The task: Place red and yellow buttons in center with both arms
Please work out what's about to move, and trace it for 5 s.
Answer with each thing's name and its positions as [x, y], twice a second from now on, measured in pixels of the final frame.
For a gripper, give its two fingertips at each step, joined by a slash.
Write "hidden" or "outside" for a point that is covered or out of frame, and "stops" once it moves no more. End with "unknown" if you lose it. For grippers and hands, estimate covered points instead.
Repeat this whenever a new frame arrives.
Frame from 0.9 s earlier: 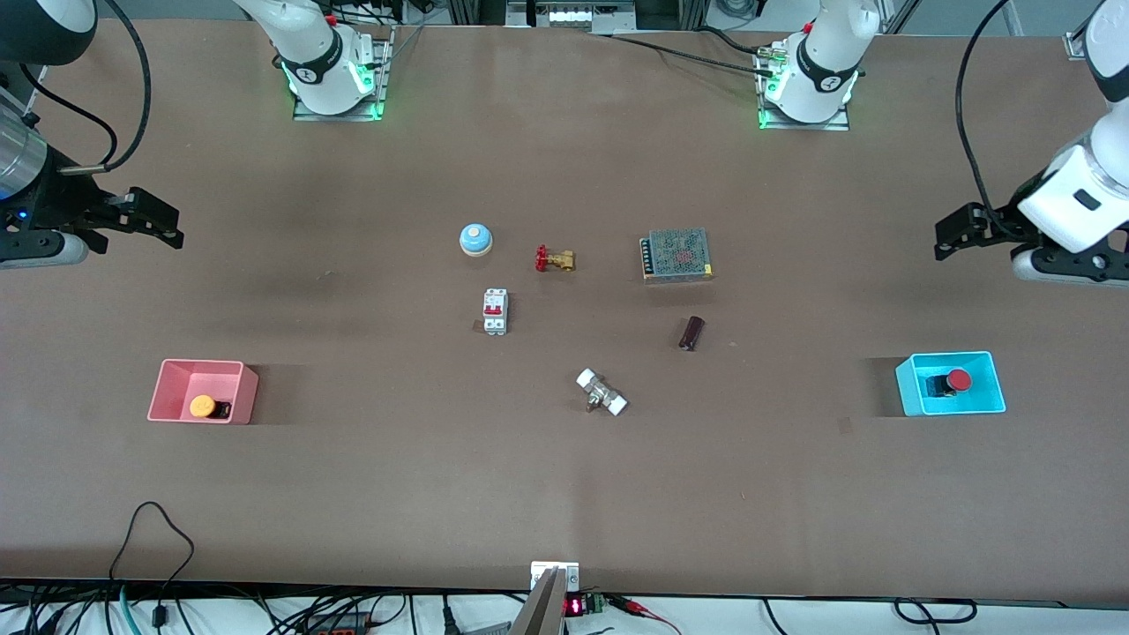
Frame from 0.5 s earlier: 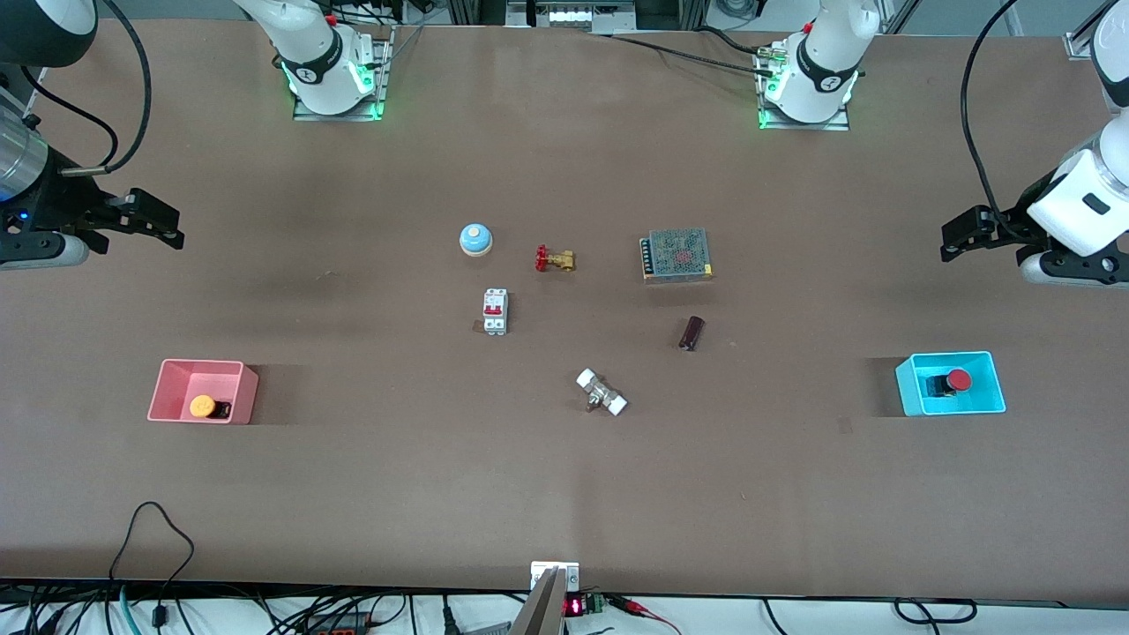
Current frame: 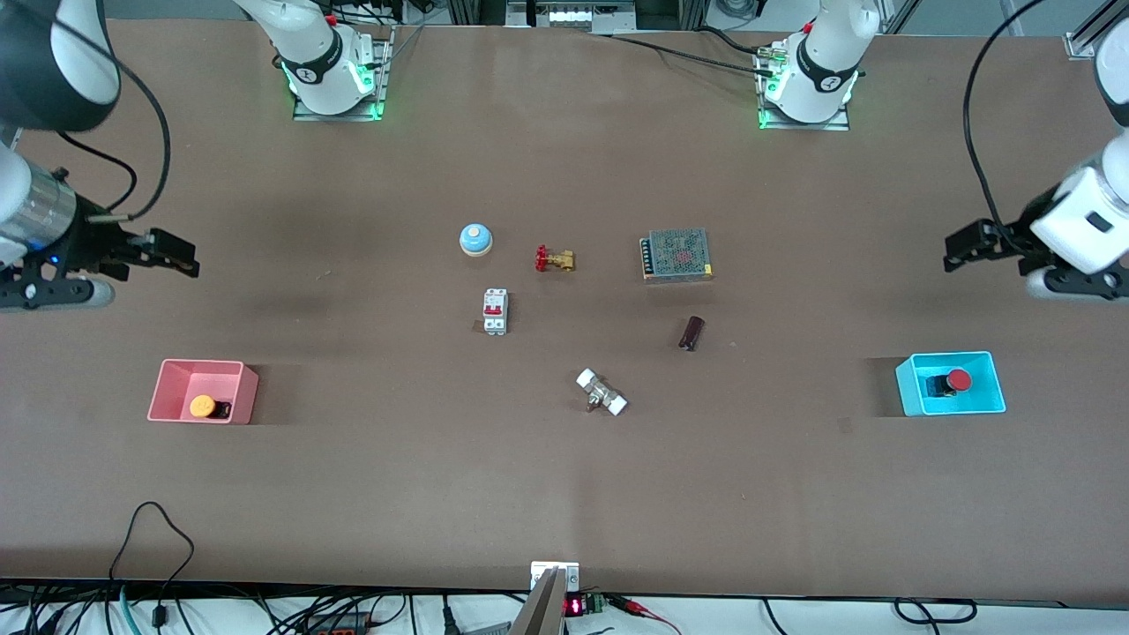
yellow push button: [208, 407] [208, 407] [208, 407] [208, 407] [208, 407] [208, 407] [207, 407] [205, 407] [202, 407] [195, 401] [187, 372]
red push button: [953, 383] [953, 383] [953, 383] [953, 383] [953, 383] hidden hidden hidden [829, 365] [783, 362] hidden
robot's left gripper: [947, 265]/[1016, 269] [975, 344]/[1036, 341] [953, 392]/[1006, 389] [932, 399]/[981, 398] [932, 392]/[980, 393] [927, 388]/[969, 389] [937, 391]/[955, 391] [967, 388]/[987, 389] [876, 374]/[896, 374] [769, 362]/[787, 361] [752, 353]/[769, 351]
robot's right gripper: [127, 274]/[192, 270] [128, 328]/[185, 328] [145, 369]/[198, 370] [164, 385]/[214, 386] [169, 395]/[219, 395] [174, 403]/[223, 403] [180, 404]/[224, 404] [190, 405]/[219, 405] [198, 405]/[217, 405] [194, 401]/[214, 401] [171, 360]/[193, 358]

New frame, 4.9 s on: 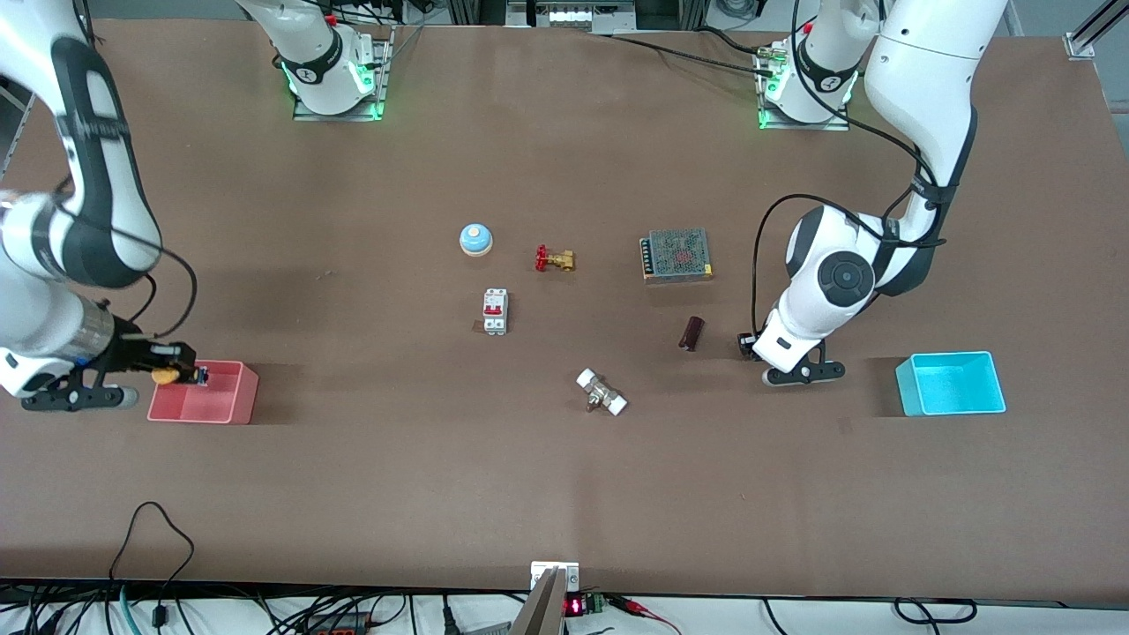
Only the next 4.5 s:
yellow push button: [173, 374] [241, 365] [309, 356] [377, 348] [382, 348] stops
robot's left gripper: [752, 354]/[769, 352] [742, 351]/[780, 347] [776, 353]/[827, 350] [855, 323]/[921, 328] [906, 306]/[979, 312] [923, 306]/[994, 311] [928, 253]/[999, 258] stops
robot's right gripper: [169, 370]/[191, 369] [262, 329]/[284, 329] [348, 339]/[368, 338] [370, 347]/[390, 345] [369, 348]/[396, 346] [343, 357]/[391, 358] [239, 327]/[294, 328] [141, 245]/[206, 249] [135, 226]/[201, 230] [133, 227]/[199, 231]

